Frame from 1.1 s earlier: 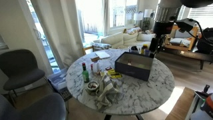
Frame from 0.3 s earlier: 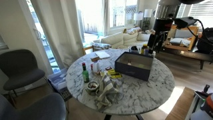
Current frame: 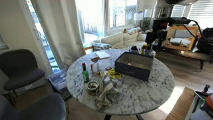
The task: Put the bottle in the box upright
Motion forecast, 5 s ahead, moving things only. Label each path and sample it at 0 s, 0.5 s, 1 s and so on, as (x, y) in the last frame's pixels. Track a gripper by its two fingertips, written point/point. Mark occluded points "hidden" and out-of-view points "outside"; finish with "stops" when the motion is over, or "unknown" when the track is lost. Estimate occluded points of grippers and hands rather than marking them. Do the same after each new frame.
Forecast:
gripper: (158, 48)/(149, 50) (155, 50)/(144, 51) (155, 48)/(144, 48) (154, 49)/(144, 49) (147, 49)/(137, 48) (138, 54)/(129, 52) (136, 56)/(127, 54) (136, 58)/(128, 56) (135, 61)/(127, 60) (133, 62)/(128, 61) (131, 62)/(129, 61)

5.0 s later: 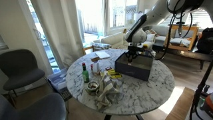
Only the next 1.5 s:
small hot sauce bottle: (129, 67) (130, 62) (135, 60) (141, 63)
gripper: (131, 62)/(129, 61) (133, 55)/(130, 55) (138, 51)/(136, 52) (144, 58)/(141, 58)

